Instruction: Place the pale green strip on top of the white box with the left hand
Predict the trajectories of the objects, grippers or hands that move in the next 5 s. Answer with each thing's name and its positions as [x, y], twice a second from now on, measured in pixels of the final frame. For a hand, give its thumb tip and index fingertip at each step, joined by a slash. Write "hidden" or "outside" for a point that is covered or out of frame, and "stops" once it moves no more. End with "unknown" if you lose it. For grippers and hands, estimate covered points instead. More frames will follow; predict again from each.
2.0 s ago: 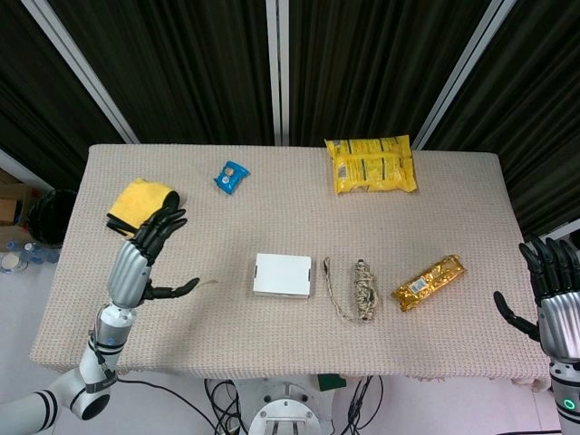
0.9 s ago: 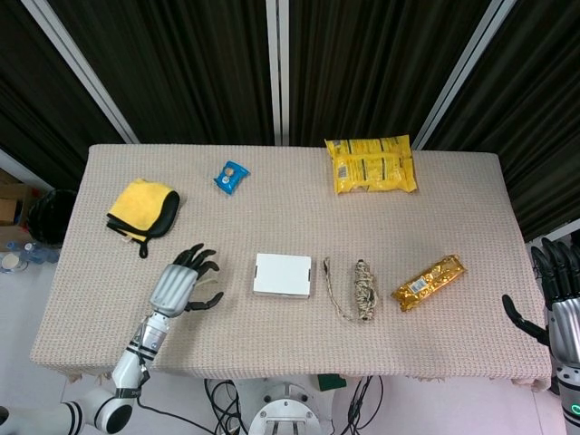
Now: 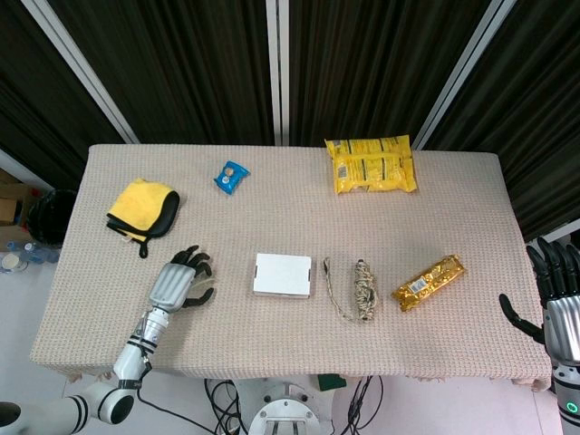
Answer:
pale green strip: [203, 283] [202, 284] [201, 284] [201, 283] [201, 283] [219, 277] [269, 278] [288, 279] stops
left hand: [212, 289]/[209, 275] [208, 288]/[206, 277] [206, 287]/[205, 278] [204, 285]/[204, 280] [203, 283]/[203, 279] [218, 278]/[219, 275] [266, 286]/[268, 280] [286, 283]/[287, 278] [287, 278]/[289, 272] [287, 275]/[297, 261] [289, 275]/[303, 255]
right hand: [502, 295]/[528, 247] [499, 297]/[523, 248] [498, 296]/[521, 248] [498, 296]/[521, 248] [498, 296]/[522, 248] [501, 296]/[527, 247] [514, 297]/[547, 248] [521, 295]/[556, 247] stops

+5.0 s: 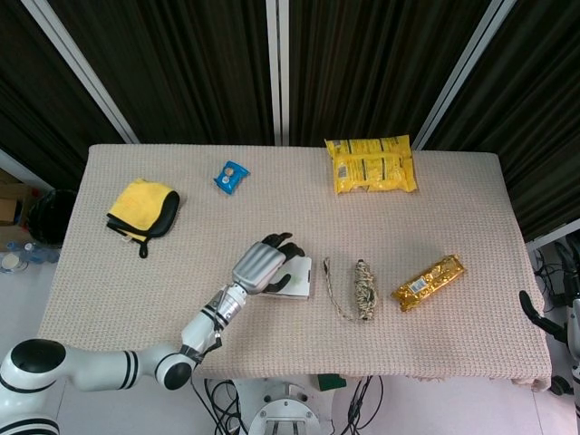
left hand: [289, 275]/[304, 255] [287, 314]/[298, 268] [284, 317]/[292, 269] [282, 313]/[289, 266] [280, 312]/[287, 265] [282, 313]/[288, 265] [281, 314]/[287, 266] [280, 314]/[286, 266] [292, 321]/[301, 272] [300, 323]/[310, 274] [301, 325]/[311, 277]
right hand: [522, 292]/[556, 243] [518, 292]/[550, 244] [515, 293]/[546, 244] [516, 293]/[546, 244] [514, 293]/[544, 245] [513, 293]/[543, 245] [516, 293]/[547, 245] [517, 294]/[549, 246] [519, 294]/[552, 246] stops

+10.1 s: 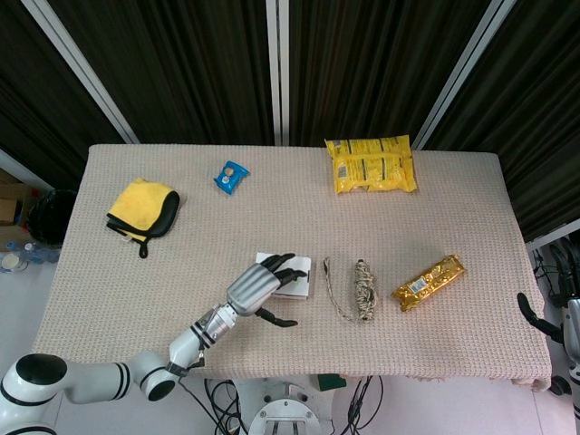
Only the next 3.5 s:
left hand: [296, 324]/[306, 275] [297, 326]/[307, 278] [300, 327]/[310, 278] [300, 327]/[310, 280] [301, 325]/[312, 277] [301, 324]/[312, 276] [296, 319]/[306, 266] [174, 277]/[152, 216]
right hand: [520, 294]/[552, 247] [520, 294]/[552, 247] [521, 294]/[553, 247] [522, 294]/[554, 247] [522, 294]/[555, 246] [523, 294]/[555, 246] [525, 294]/[556, 246] [534, 293]/[565, 244]

